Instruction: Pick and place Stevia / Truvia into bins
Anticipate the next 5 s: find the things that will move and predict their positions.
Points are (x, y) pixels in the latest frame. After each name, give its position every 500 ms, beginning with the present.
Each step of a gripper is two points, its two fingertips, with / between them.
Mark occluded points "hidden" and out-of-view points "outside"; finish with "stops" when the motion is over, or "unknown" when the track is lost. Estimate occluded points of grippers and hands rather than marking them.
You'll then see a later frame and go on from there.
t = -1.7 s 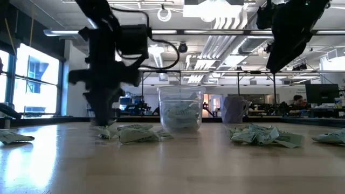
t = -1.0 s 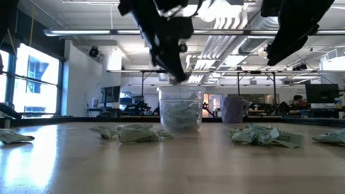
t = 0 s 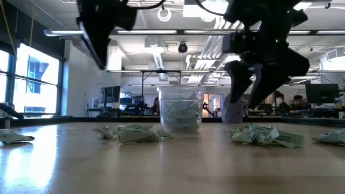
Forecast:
green sweetener packet: (239, 129) (238, 129) (238, 129) (238, 128) (215, 109) (192, 91) (187, 97) (184, 101) stops
robot's left gripper: (104, 70)/(106, 66) (89, 82)/(95, 78) (94, 83)/(101, 78) (95, 82)/(103, 78) (111, 84)/(117, 80) (105, 81)/(110, 75) (38, 76)/(16, 65) (14, 116)/outside (44, 116)/(20, 115) (37, 116)/outside (20, 140)/outside
robot's right gripper: (249, 108)/(232, 104) (248, 128)/(232, 126) (245, 136)/(233, 134) (238, 125)/(238, 125) (188, 72)/(188, 73) (190, 81)/(189, 88) (231, 65)/(222, 69) (275, 61)/(264, 66) (272, 62)/(258, 66) (268, 66)/(259, 69) (267, 68)/(258, 70)

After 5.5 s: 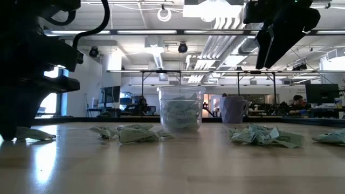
green sweetener packet: (33, 134) (103, 96) (167, 83) (176, 88) (175, 92) (175, 96) (177, 103) stops
robot's left gripper: (22, 140)/(6, 143) (89, 107)/(87, 107) (169, 78)/(170, 77) (169, 88)/(172, 86) (176, 66)/(179, 63) (173, 83)/(174, 82) (180, 99)/(182, 98) (181, 48)/(183, 46) (156, 28)/(156, 26) (99, 51)/(100, 44) (85, 119)/(111, 110)
robot's right gripper: (267, 68)/(258, 70) (284, 56)/(276, 61) (292, 51)/(284, 56) (293, 52)/(285, 56) (288, 55)/(280, 57) (288, 57)/(281, 58) (289, 57)/(283, 59) (289, 58)/(283, 59) (293, 59)/(285, 59) (320, 89)/(302, 89) (327, 95)/(311, 98)

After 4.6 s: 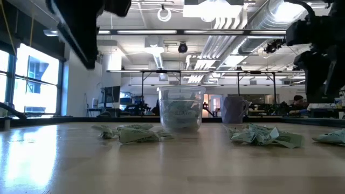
green sweetener packet: (105, 132) (105, 132) (98, 133) (99, 124) (129, 76) (174, 60) (177, 76) (180, 91) (182, 100) stops
robot's left gripper: (92, 70)/(95, 61) (90, 118)/(121, 106) (87, 142)/(117, 134) (91, 141)/(97, 140) (106, 91)/(108, 90) (175, 72)/(177, 71) (180, 100)/(181, 99) (172, 94)/(182, 89) (128, 85)/(125, 84) (134, 117)/(132, 121) (136, 119)/(128, 122)
robot's right gripper: (328, 94)/(309, 96) (328, 94)/(313, 98) (326, 95)/(311, 98) (325, 95)/(311, 98) (318, 94)/(307, 97) (314, 93)/(304, 96) (312, 93)/(303, 95) (305, 94)/(299, 96) (302, 95)/(295, 96) (305, 95)/(299, 98) (301, 95)/(297, 97)

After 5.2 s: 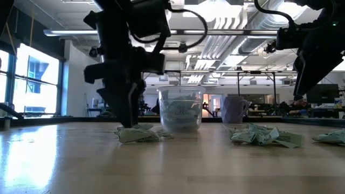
green sweetener packet: (185, 105) (185, 105) (185, 105) (185, 105) (185, 105) (185, 105) (185, 105) (180, 98) (186, 99) (192, 102) (192, 102)
green sweetener packet: (177, 102) (177, 102) (177, 102) (177, 102) (177, 102) (177, 102) (177, 102) (172, 97) (176, 97) (181, 99) (181, 99)
green sweetener packet: (182, 100) (182, 100) (182, 100) (182, 100) (182, 100) (182, 100) (182, 100) (176, 94) (181, 94) (187, 96) (187, 96)
green sweetener packet: (134, 129) (131, 128) (129, 103) (147, 97) (170, 97) (184, 97) (184, 97) (177, 89) (180, 90) (185, 93) (185, 93)
green sweetener packet: (131, 128) (131, 128) (131, 118) (134, 120) (138, 125) (141, 128) (141, 128) (140, 128) (139, 123) (149, 112) (166, 100)
clear plastic tub: (181, 109) (181, 109) (181, 109) (181, 109) (181, 109) (181, 109) (181, 109) (177, 103) (182, 104) (187, 107) (187, 107)
robot's left gripper: (136, 124)/(129, 127) (130, 133)/(125, 136) (118, 117)/(118, 118) (159, 62)/(159, 62) (182, 90)/(185, 87) (141, 75)/(148, 72) (127, 117)/(137, 117) (136, 130)/(145, 131) (140, 127)/(141, 127) (165, 68)/(166, 67) (188, 67)/(191, 63)

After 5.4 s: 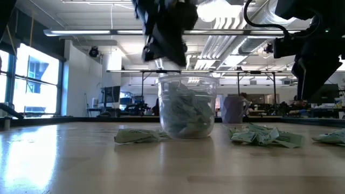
green sweetener packet: (156, 135) (156, 135) (156, 135) (156, 135) (156, 135) (156, 135) (156, 135) (156, 135) (155, 135) (151, 118) (168, 64)
robot's left gripper: (180, 69)/(183, 65) (183, 74)/(181, 72) (201, 106)/(202, 106) (187, 91)/(187, 90) (126, 89)/(124, 87) (142, 118)/(153, 116) (128, 132)/(137, 131) (132, 118)/(143, 114) (145, 141)/(160, 140) (142, 142)/(144, 142) (185, 49)/(186, 48)
robot's right gripper: (305, 100)/(300, 101) (307, 100)/(300, 100) (308, 100)/(302, 100) (308, 100)/(303, 101) (302, 99)/(297, 99) (302, 99)/(297, 99) (301, 100)/(296, 98) (301, 100)/(296, 98) (301, 100)/(296, 98) (302, 100)/(296, 98) (296, 97)/(291, 96)

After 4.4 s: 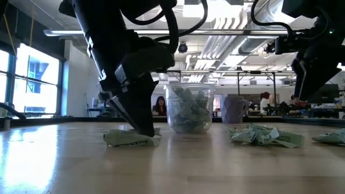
green sweetener packet: (148, 134) (163, 57) (189, 94) stops
green sweetener packet: (130, 138) (130, 138) (130, 138) (130, 138) (130, 138) (135, 102) (140, 65) (162, 73) (188, 93) stops
robot's left gripper: (141, 147)/(145, 148) (168, 63)/(170, 62) (186, 90)/(193, 86) (137, 72)/(134, 61) (139, 118)/(129, 113) (127, 151)/(120, 156) (126, 89)/(125, 89) (183, 76)/(185, 74) (164, 69)/(168, 60) (132, 74)/(137, 69) (131, 80)/(138, 73)
robot's right gripper: (302, 100)/(297, 98) (299, 98)/(293, 97) (290, 95)/(287, 95) (288, 95)/(285, 94) (292, 95)/(286, 94) (297, 98)/(290, 96) (292, 96)/(286, 94) (285, 94)/(282, 92) (268, 91)/(262, 95) (280, 131)/(257, 127) (272, 131)/(259, 130)

